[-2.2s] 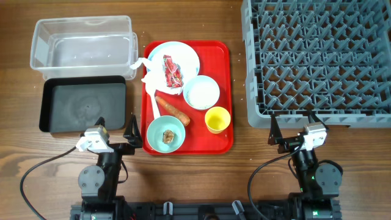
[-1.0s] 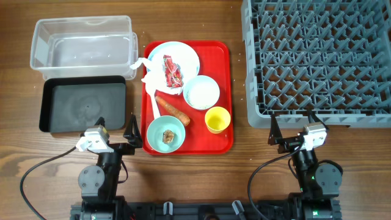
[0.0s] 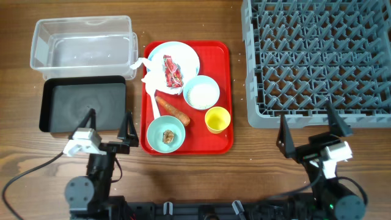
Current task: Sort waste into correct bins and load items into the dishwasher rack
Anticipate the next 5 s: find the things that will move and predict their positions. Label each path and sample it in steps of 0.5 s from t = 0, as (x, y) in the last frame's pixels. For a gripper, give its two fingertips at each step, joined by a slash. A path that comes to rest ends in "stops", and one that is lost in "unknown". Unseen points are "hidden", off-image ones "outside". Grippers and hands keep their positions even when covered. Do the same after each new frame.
red wrapper: (172, 71) (172, 71) (172, 71) (173, 72) (174, 72) (173, 71) (157, 57) (104, 44) (92, 45) (103, 48) (103, 48)
white napkin: (161, 75) (161, 75) (161, 75) (162, 75) (163, 75) (168, 74) (161, 62) (112, 45) (92, 44) (97, 48) (97, 48)
light blue plate: (173, 65) (173, 65) (173, 65) (174, 65) (176, 64) (180, 64) stops
robot's left gripper: (94, 109)/(127, 110) (90, 87)/(127, 89) (126, 32)/(160, 36) (156, 48)/(183, 51) (154, 64)/(180, 63) (170, 63)/(170, 63) (164, 60)/(164, 60) (95, 24)/(95, 24) (65, 42)/(87, 30) (70, 41)/(95, 27) (136, 62)/(166, 57)
robot's right gripper: (283, 114)/(326, 101) (271, 91)/(310, 66) (261, 72)/(291, 56) (256, 78)/(282, 67) (254, 79)/(280, 69) (254, 80)/(280, 71) stops

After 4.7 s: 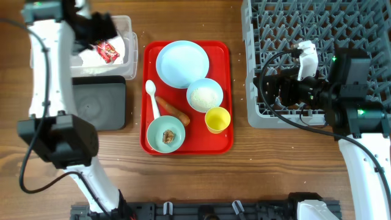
yellow cup: (218, 120) (218, 120) (218, 120) (217, 120) (217, 119) (214, 113) (201, 74) (201, 58) (208, 61) (226, 61) (274, 76)
robot's left gripper: (94, 47)/(122, 36) (152, 74)/(181, 73) (187, 88)/(212, 97) (200, 101)/(220, 115) (205, 111)/(212, 116) (207, 112)/(207, 112) (186, 64)/(186, 64) (188, 54)/(188, 54) (199, 60)/(199, 60) (196, 61)/(200, 63) (176, 65)/(190, 68)
robot's right gripper: (255, 80)/(280, 73) (253, 80)/(278, 74) (253, 80)/(278, 74) (256, 79)/(282, 74) (256, 81)/(282, 76) (258, 76)/(281, 74) (248, 70)/(265, 58) (216, 78)/(221, 57) (211, 70)/(213, 56) (226, 65)/(230, 57) (272, 76)/(291, 79)

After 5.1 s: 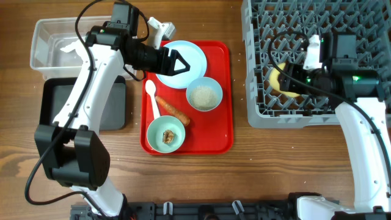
light blue plate: (180, 64) (180, 64) (180, 64) (180, 64) (180, 64) (178, 64) (174, 64) stops
light blue bowl: (204, 94) (204, 94) (204, 94) (204, 94) (204, 94) (203, 94) (196, 93) (183, 90) (154, 90) (126, 89) (101, 88)
yellow cup: (285, 80) (293, 95) (285, 103) stops
white rice: (203, 97) (203, 97) (203, 97) (203, 97) (203, 97) (202, 97) (196, 96) (183, 94) (152, 98) (121, 102) (96, 106)
robot's left gripper: (175, 65)/(189, 68) (174, 66)/(189, 68) (173, 65)/(189, 68) (171, 75)/(188, 79) (203, 87)/(219, 98) (210, 99)/(219, 106) (214, 102)/(214, 102) (201, 96)/(201, 96) (143, 86)/(143, 86) (114, 84)/(114, 84) (102, 82)/(102, 82)
robot's right gripper: (281, 78)/(301, 82) (288, 90)/(309, 94) (278, 83)/(310, 90) (266, 61)/(297, 66) (266, 61)/(297, 66) stops

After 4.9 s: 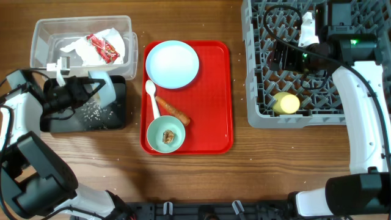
light blue bowl: (103, 89) (95, 88) (88, 87) (87, 87) (88, 89) (138, 79) (171, 87) (200, 100) (200, 100) (201, 99) (202, 95)
robot's left gripper: (104, 82)/(104, 82) (93, 79)/(93, 79) (79, 79)/(79, 79) (79, 79)/(79, 79) (79, 79)/(79, 79) (132, 72)/(132, 72) (212, 101)/(212, 101) (205, 104)/(220, 111) (146, 52)/(171, 49) (102, 59)/(124, 47) (102, 60)/(124, 48)
robot's right gripper: (268, 60)/(300, 65) (268, 61)/(300, 66) (268, 61)/(300, 66) (268, 61)/(300, 66) (268, 61)/(300, 66) (268, 61)/(299, 66) (268, 61)/(299, 66) (268, 61)/(299, 66) (249, 47)/(277, 49) (205, 88)/(221, 87) (212, 93)/(218, 92)

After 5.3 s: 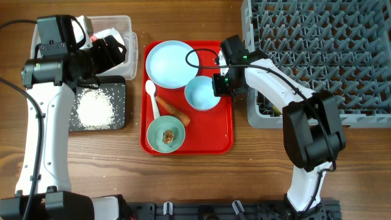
light blue bowl: (202, 93) (240, 37) (270, 6) (274, 6) (271, 7) (267, 13) (263, 17) stops
robot's left gripper: (102, 61)/(125, 49) (103, 65)/(130, 51) (104, 65)/(130, 51) (103, 64)/(130, 50) (103, 62)/(130, 48) (103, 61)/(130, 48) (103, 60)/(129, 47) (103, 61)/(130, 48) (135, 88)/(159, 86) (157, 119)/(177, 120) (184, 135)/(195, 138)
robot's right gripper: (219, 92)/(219, 92) (274, 22)/(275, 22) outside outside outside (260, 8)/outside (248, 10)/outside (215, 38)/(246, 24) (215, 63)/(243, 53) (223, 61)/(252, 55) (232, 58)/(261, 54)

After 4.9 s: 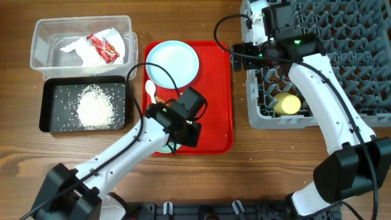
green bowl: (166, 134) hidden hidden hidden (90, 85) (83, 85) (73, 90) (77, 83) (123, 104) (157, 124) (159, 130)
brown food scrap: hidden hidden hidden hidden (94, 94) hidden hidden (60, 125) stops
robot's left gripper: (182, 134)/(195, 138) (181, 139)/(187, 140) (183, 138)/(183, 138) (160, 94)/(160, 94) (94, 75)/(94, 75) (77, 78)/(77, 78) (62, 84)/(62, 84) (62, 79)/(62, 79) (153, 91)/(153, 91) (176, 124)/(176, 124) (167, 120)/(188, 121)
robot's right gripper: (232, 58)/(261, 54) (232, 59)/(262, 54) (232, 60)/(262, 56) (234, 62)/(264, 58) stops

